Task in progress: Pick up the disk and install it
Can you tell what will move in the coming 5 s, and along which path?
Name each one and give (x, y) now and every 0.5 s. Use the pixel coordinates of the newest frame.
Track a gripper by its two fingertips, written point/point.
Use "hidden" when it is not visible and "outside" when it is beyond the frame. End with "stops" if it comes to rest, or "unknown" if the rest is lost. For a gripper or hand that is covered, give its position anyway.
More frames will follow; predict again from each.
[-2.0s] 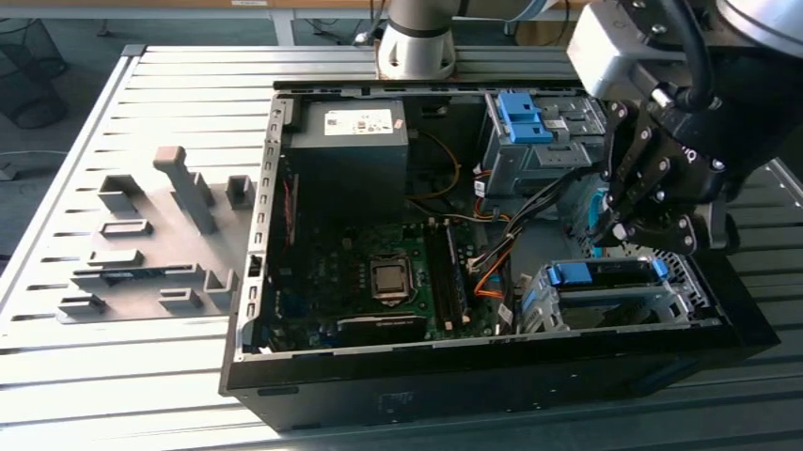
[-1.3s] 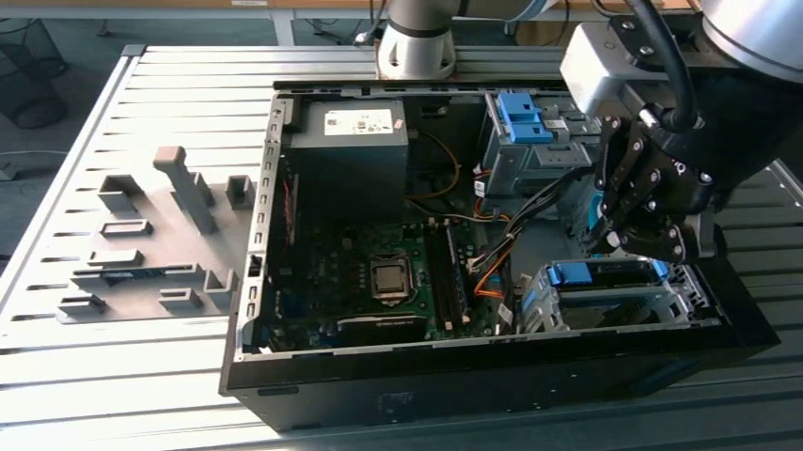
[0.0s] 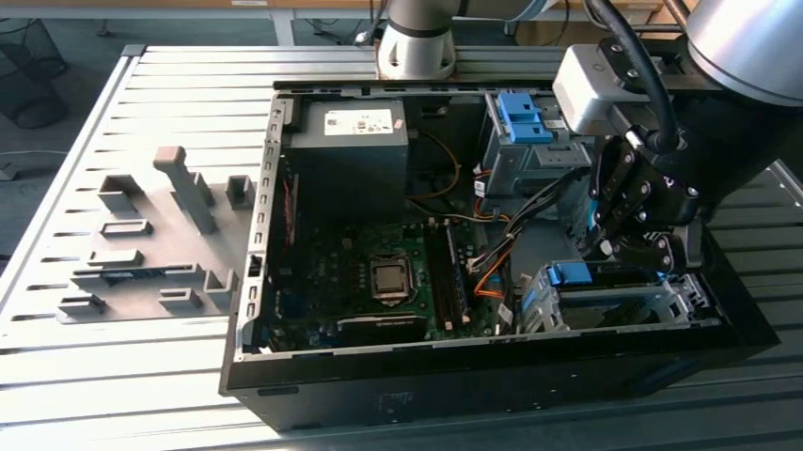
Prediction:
gripper: (598, 250)/(598, 250) (598, 250)/(598, 250) (598, 250)/(598, 250) (614, 249)/(614, 250) (633, 248)/(633, 248) (641, 246)/(641, 246) (644, 233)/(645, 234) (644, 227)/(644, 227) (641, 218)/(641, 219) (641, 218)/(642, 219) (640, 210)/(644, 218)

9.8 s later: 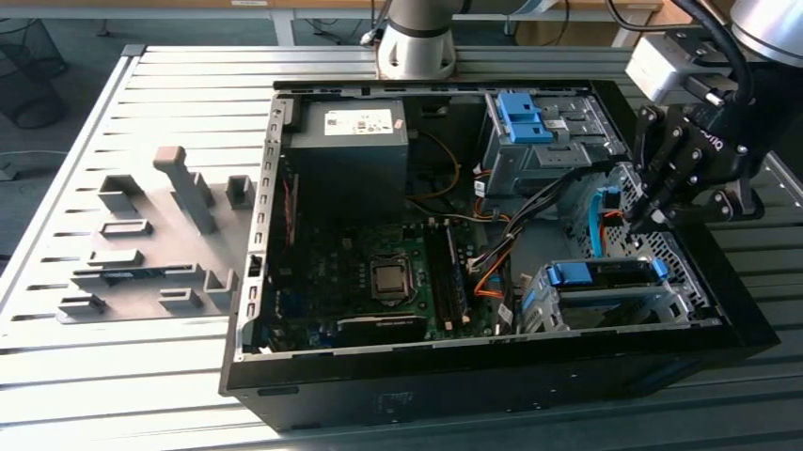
gripper: (642, 219)/(645, 224) (637, 221)/(641, 226) (634, 227)/(638, 232) (635, 232)/(639, 238) (632, 233)/(635, 239) (633, 238)/(636, 243) (636, 245)/(639, 251) (634, 247)/(637, 253) stops

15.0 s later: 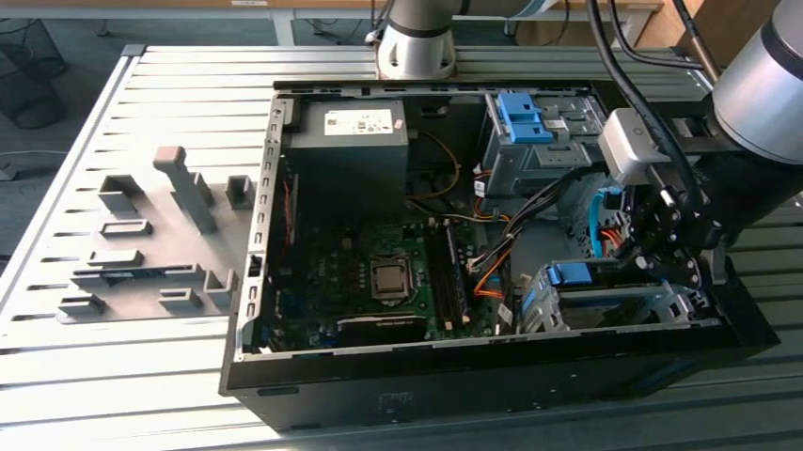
gripper: (631, 256)/(633, 262) (631, 256)/(633, 262) (630, 251)/(635, 264) (634, 247)/(639, 259) (638, 250)/(638, 252) (638, 251)/(638, 251) (637, 250)/(637, 251) (637, 250)/(637, 251) (634, 251)/(634, 251) (629, 251)/(630, 252) (634, 245)/(634, 246)

